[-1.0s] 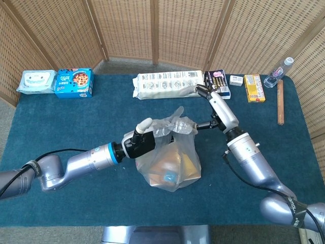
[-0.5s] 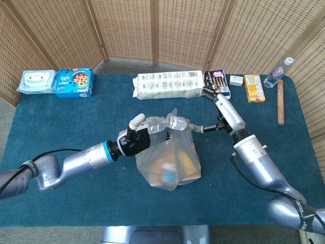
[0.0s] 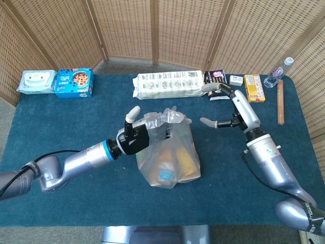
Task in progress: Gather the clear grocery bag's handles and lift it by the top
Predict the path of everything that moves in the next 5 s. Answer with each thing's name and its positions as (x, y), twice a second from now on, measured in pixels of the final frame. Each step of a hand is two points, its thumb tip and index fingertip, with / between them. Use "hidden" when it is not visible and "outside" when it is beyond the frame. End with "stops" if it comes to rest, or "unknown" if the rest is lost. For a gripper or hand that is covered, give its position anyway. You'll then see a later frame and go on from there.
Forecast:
clear plastic grocery bag with groceries: (169, 150) (168, 146) (166, 146) (166, 147) (166, 147) (167, 147) (167, 146) (166, 147) (167, 147) (167, 145) (167, 139)
left robot hand: (138, 108)/(183, 116) (136, 94)/(180, 107) (137, 92)/(166, 112) (140, 95)/(157, 111) (143, 98)/(165, 116) (149, 98)/(181, 111) (146, 94)/(173, 111) (146, 97)/(159, 115) (153, 107)/(151, 120) (159, 114)/(153, 122) (166, 117)/(158, 121)
right robot hand: (201, 119)/(202, 89) (203, 119)/(204, 89) (202, 119)/(203, 89) (201, 119)/(202, 89) (201, 120)/(202, 90) (202, 119)/(203, 89) (202, 119)/(202, 89) (203, 118)/(204, 90) (207, 117)/(208, 93) (216, 119)/(221, 107) (225, 121)/(231, 114)

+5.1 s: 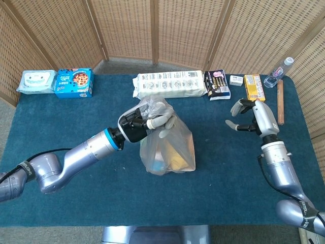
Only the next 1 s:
clear plastic grocery bag with groceries: (167, 137) (173, 138) (177, 132)
left robot hand: (168, 117)/(159, 120) (174, 113)/(166, 117) (184, 105)/(175, 110)
right robot hand: (226, 121)/(233, 115) (232, 123)/(239, 117) (235, 124)/(243, 119)

